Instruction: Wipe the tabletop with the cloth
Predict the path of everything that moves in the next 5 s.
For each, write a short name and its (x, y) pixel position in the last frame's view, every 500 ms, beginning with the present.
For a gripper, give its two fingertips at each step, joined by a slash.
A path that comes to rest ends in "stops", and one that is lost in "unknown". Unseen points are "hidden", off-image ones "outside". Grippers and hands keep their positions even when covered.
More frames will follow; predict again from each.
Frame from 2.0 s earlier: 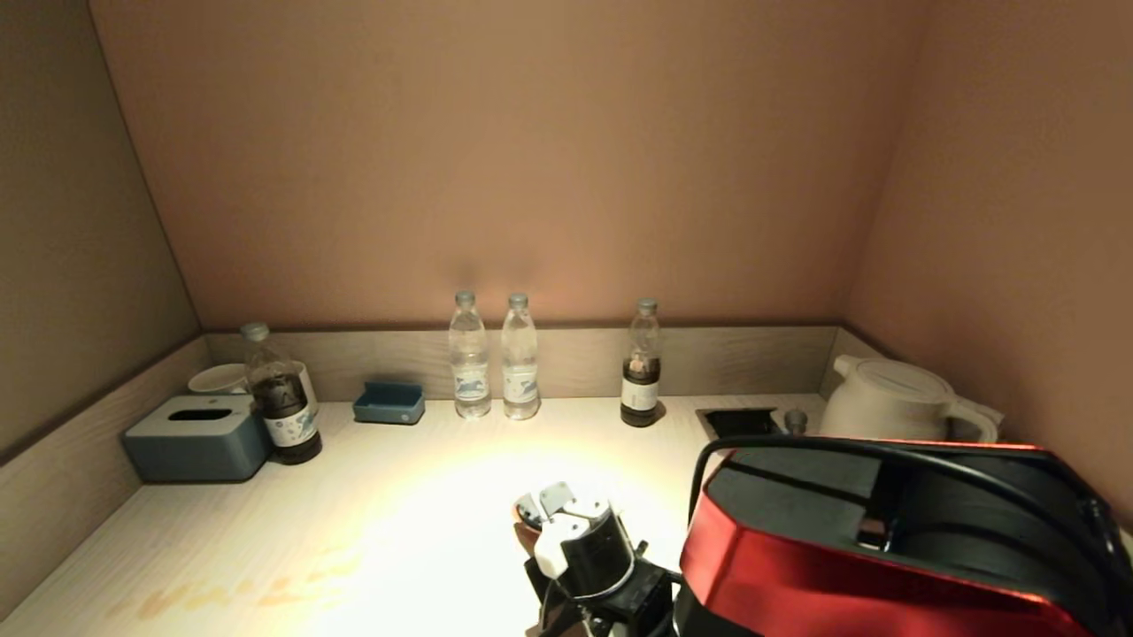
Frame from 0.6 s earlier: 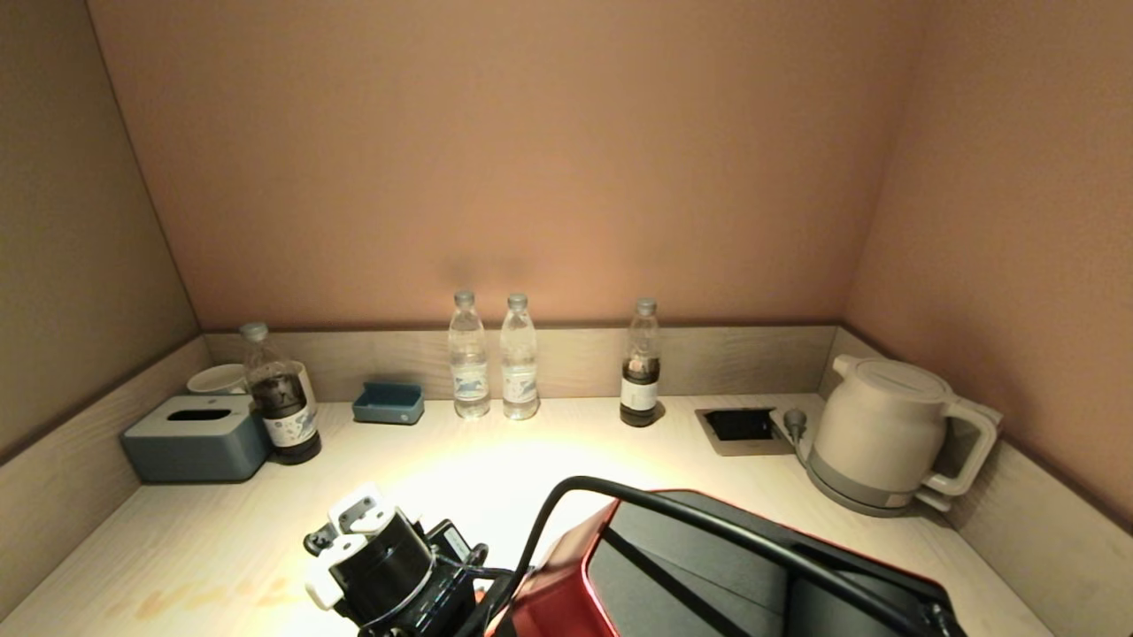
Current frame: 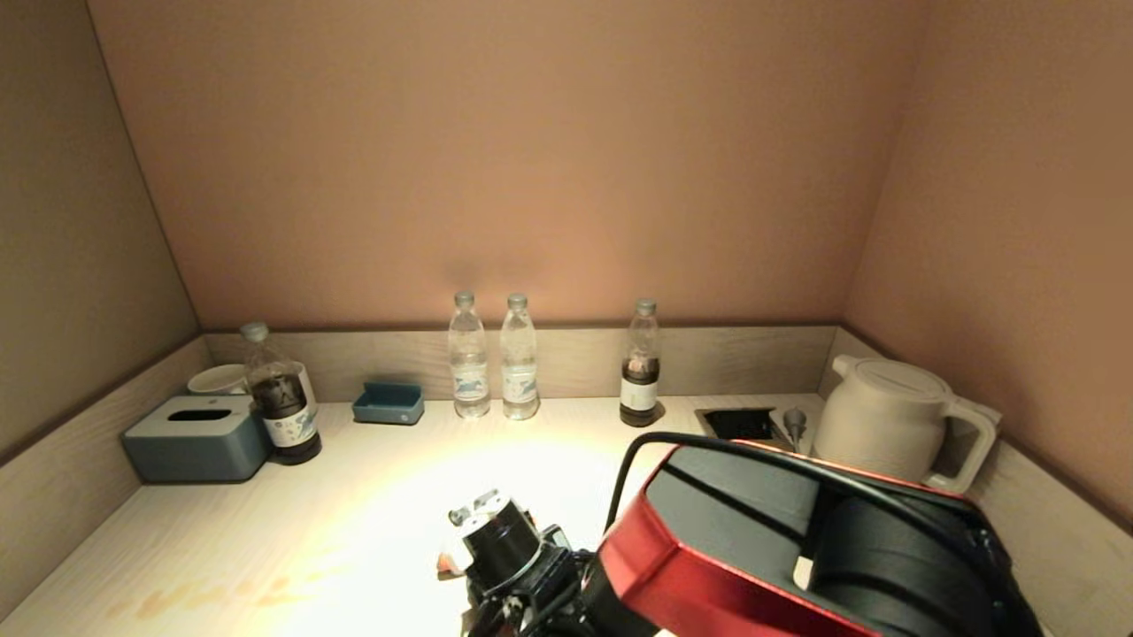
orange and grey cloth: (482, 596) (549, 531) (579, 470) hidden hidden hidden hidden (584, 520) (579, 510) (557, 530) (552, 546)
right gripper: (483, 595)/(494, 591) (550, 530)/(560, 526) (577, 470)/(588, 466) (551, 468)/(562, 464) (504, 498)/(514, 494) (441, 577)/(451, 571) (514, 573)/(524, 569) (574, 514)/(584, 510) (571, 500)/(582, 496) (548, 520)/(559, 516) (536, 538)/(557, 530)

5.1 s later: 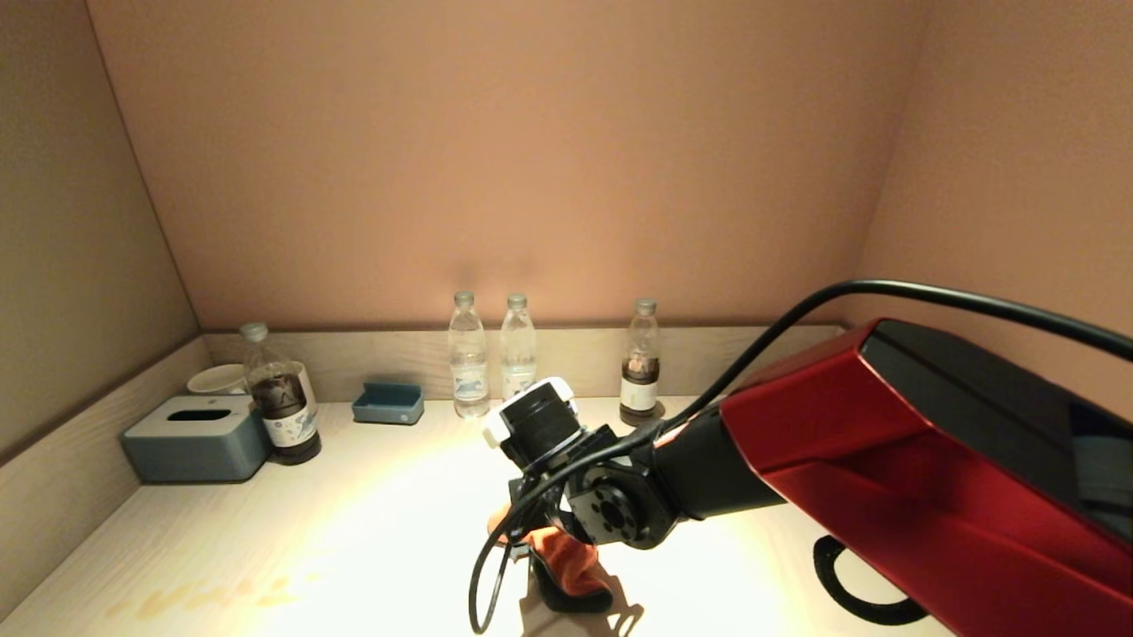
right gripper: (533, 543)/(558, 533) (532, 513)/(583, 494) (600, 454)/(650, 438) (726, 429)/(766, 408) (869, 417)/(895, 388) outside outside outside outside outside outside

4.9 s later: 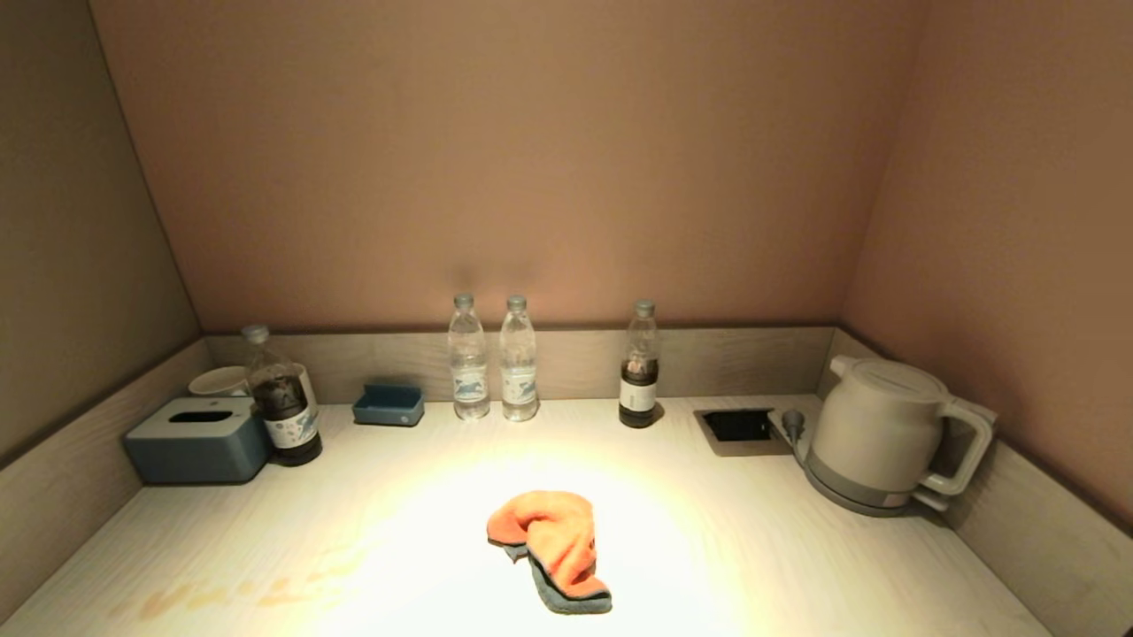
left gripper: outside outside outside outside outside outside outside (27, 435)/(27, 444) (152, 434)/(151, 443) (361, 428)/(359, 437) (460, 419)/(459, 428)

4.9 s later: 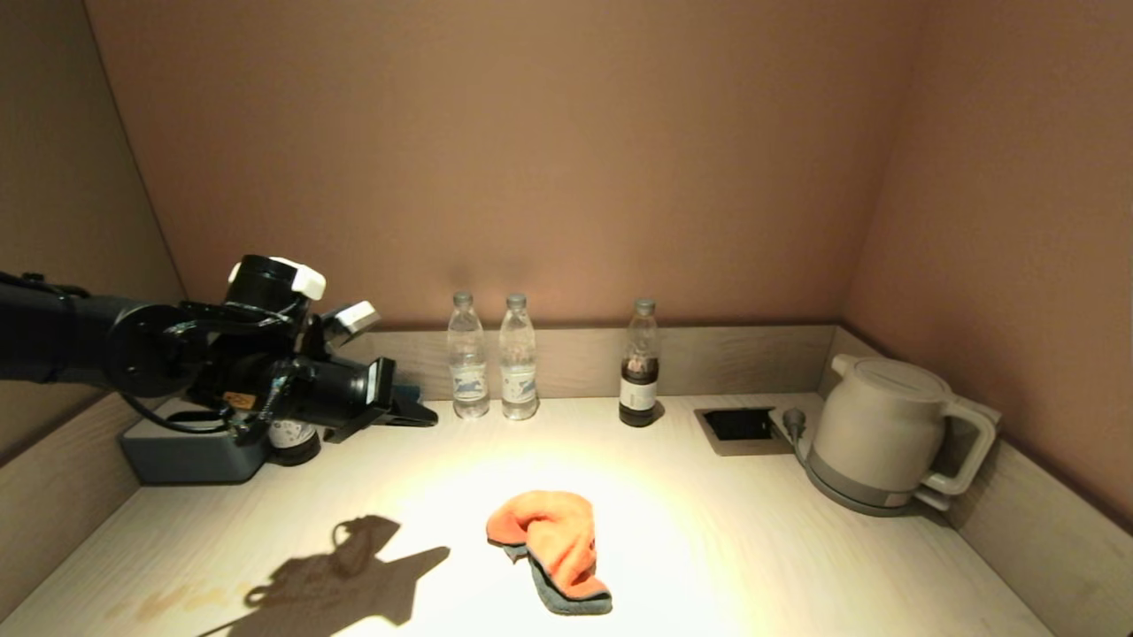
left gripper: (437, 414)/(436, 423) (518, 432)/(518, 442) (533, 460)/(536, 469) (524, 495)/(552, 487) (521, 523)/(575, 500) (521, 537)/(584, 508) (521, 545)/(582, 517) (523, 550)/(581, 532) (525, 556)/(582, 544) (532, 557)/(574, 549) (543, 557)/(561, 552)

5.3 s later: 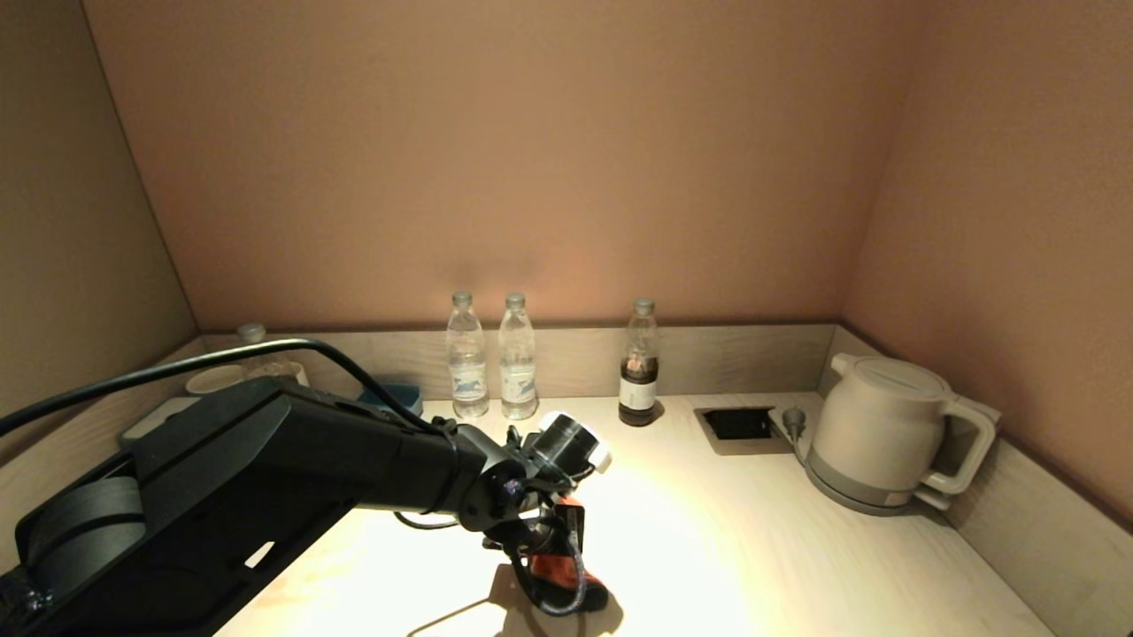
orange and grey cloth: (552, 552) (551, 549) (509, 492) (467, 436) (465, 451) (463, 465) (461, 475) (458, 477) (449, 484) (431, 492) (396, 502)
left gripper: (545, 556)/(558, 552) (544, 551)/(556, 547) (503, 489)/(514, 487) (462, 430)/(473, 428) (461, 449)/(472, 448) (461, 469)/(471, 468) (460, 482)/(470, 480) (456, 485)/(467, 483) (448, 492)/(459, 490) (431, 500)/(442, 499) (397, 509)/(407, 507)

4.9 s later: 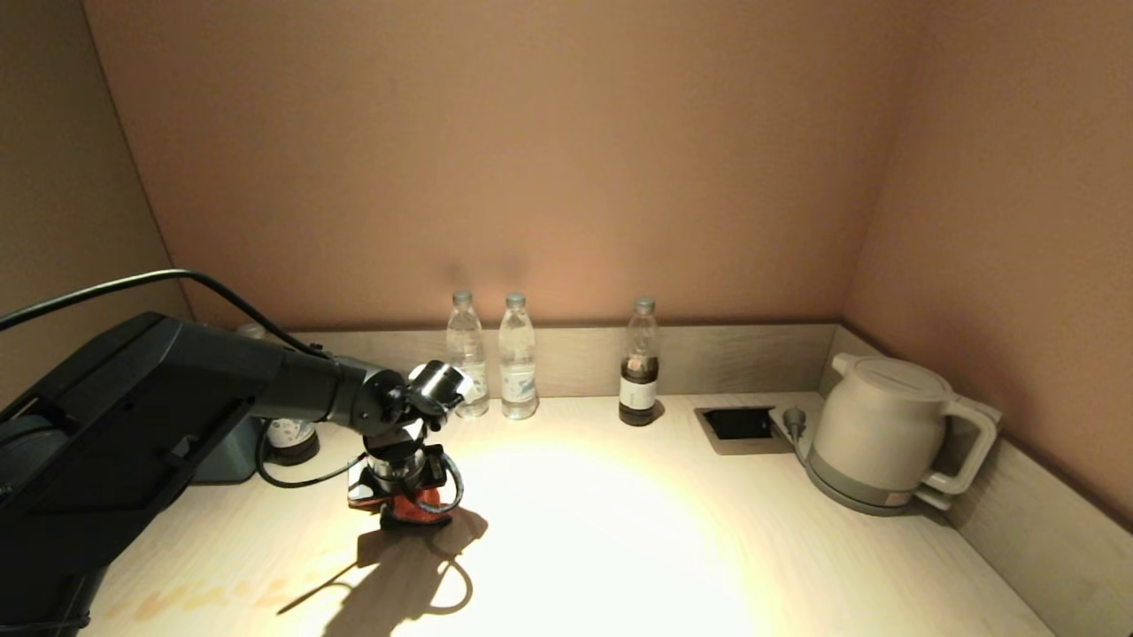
orange and grey cloth: (402, 497) (361, 531) (329, 552) (300, 561) (252, 565) (224, 567) (249, 570) (323, 572) (396, 574) (457, 578) (485, 582)
left gripper: (402, 504)/(413, 503) (363, 537)/(373, 536) (329, 557)/(340, 556) (301, 565)/(312, 564) (250, 564)/(259, 568) (218, 561)/(225, 569) (245, 564)/(252, 572) (323, 564)/(329, 572) (401, 563)/(405, 573) (465, 567)/(469, 577) (494, 572)/(499, 582)

